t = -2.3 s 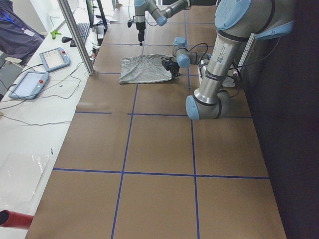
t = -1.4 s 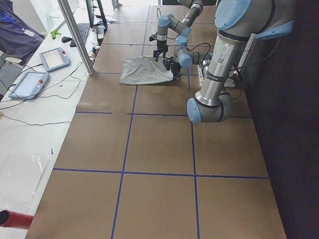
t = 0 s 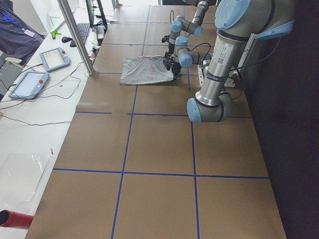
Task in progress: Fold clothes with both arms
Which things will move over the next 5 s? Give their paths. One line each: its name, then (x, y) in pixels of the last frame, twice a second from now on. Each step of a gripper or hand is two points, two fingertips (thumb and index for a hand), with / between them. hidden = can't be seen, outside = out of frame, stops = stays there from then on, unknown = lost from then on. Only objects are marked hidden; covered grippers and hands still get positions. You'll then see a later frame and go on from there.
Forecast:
striped shirt: (147, 71) (147, 71) (147, 71) (147, 71) (147, 71) (147, 70) (151, 71) (161, 73) (160, 74) (159, 75) (156, 76)
robot's left gripper: (175, 80)/(175, 80) (175, 80)/(175, 80) (175, 79)/(175, 79) (175, 79)/(175, 79) (175, 79)/(175, 79) (175, 79)/(175, 79) (179, 77)/(179, 77) (192, 73)/(192, 73) (192, 71)/(192, 71) (180, 71)/(180, 71) (170, 72)/(170, 72)
robot's right gripper: (168, 62)/(175, 58) (167, 62)/(173, 57) (167, 62)/(173, 57) (168, 62)/(172, 58) (169, 61)/(170, 60) (170, 61)/(170, 60) (170, 59)/(171, 59) (177, 57)/(177, 56) (179, 58)/(179, 58) (166, 58)/(166, 58) (154, 60)/(154, 60)

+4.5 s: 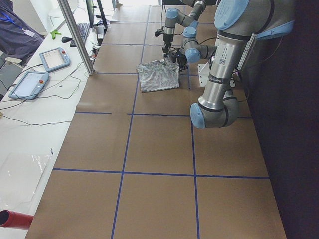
striped shirt: (159, 75) (156, 76) (153, 78) stops
robot's left gripper: (180, 71)/(180, 71) (170, 72)/(170, 72) (162, 74)/(162, 74) (149, 80)/(149, 80) (134, 89)/(131, 82) (138, 87)/(135, 78) (156, 81)/(151, 73) (157, 80)/(152, 71) (155, 78)/(150, 70) (153, 78)/(148, 70) (148, 78)/(143, 69)
robot's right gripper: (166, 58)/(166, 58) (154, 60)/(154, 60) (147, 62)/(147, 62) (143, 64)/(143, 64) (130, 64)/(134, 61) (127, 55)/(133, 52) (129, 49)/(133, 45) (129, 48)/(133, 43) (129, 48)/(134, 43) stops

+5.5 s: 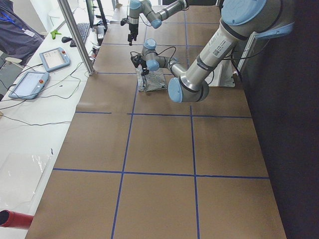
robot's left gripper: (144, 75)/(139, 66) (137, 75)/(132, 66) (128, 74)/(124, 64) (119, 83)/(118, 72) (105, 107)/(109, 95) (96, 136)/(106, 123) (106, 150)/(116, 136) (112, 161)/(121, 146) (119, 171)/(127, 155) (126, 174)/(133, 158) (128, 174)/(135, 158)
robot's right gripper: (131, 46)/(136, 42) (134, 45)/(138, 41) (135, 41)/(138, 37) (136, 29)/(139, 25) (144, 17)/(145, 13) (153, 9)/(153, 6) (154, 5)/(155, 1) (154, 5)/(154, 1) (155, 4)/(156, 1) (157, 6)/(157, 3) (158, 7)/(158, 3)

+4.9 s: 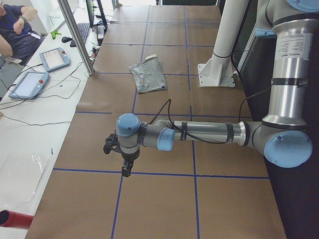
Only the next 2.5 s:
human hand: (14, 29)/(17, 34) (20, 32)/(23, 36) (26, 36)/(29, 39) (30, 38)/(34, 41) outside outside

